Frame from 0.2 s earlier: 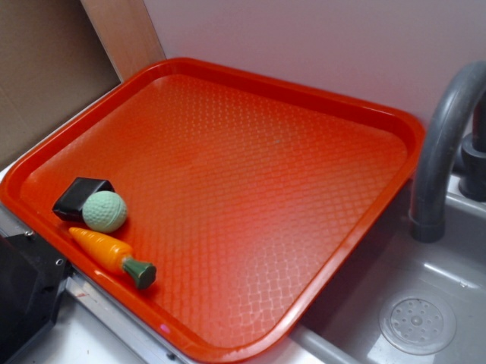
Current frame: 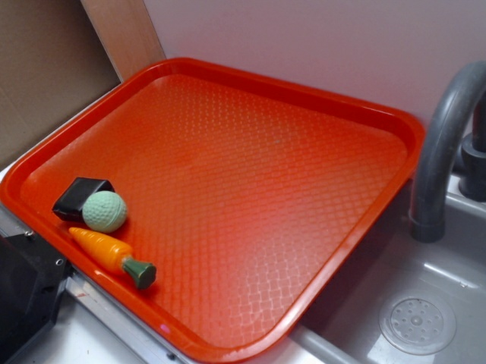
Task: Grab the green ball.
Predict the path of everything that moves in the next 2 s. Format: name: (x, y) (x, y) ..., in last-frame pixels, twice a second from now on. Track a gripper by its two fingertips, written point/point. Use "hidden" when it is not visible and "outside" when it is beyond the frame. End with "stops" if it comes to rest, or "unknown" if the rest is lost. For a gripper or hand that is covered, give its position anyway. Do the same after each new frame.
robot gripper: outside (0, 106)/(17, 91) (34, 163)/(82, 157) (64, 201)/(107, 200) (82, 224)/(121, 226)

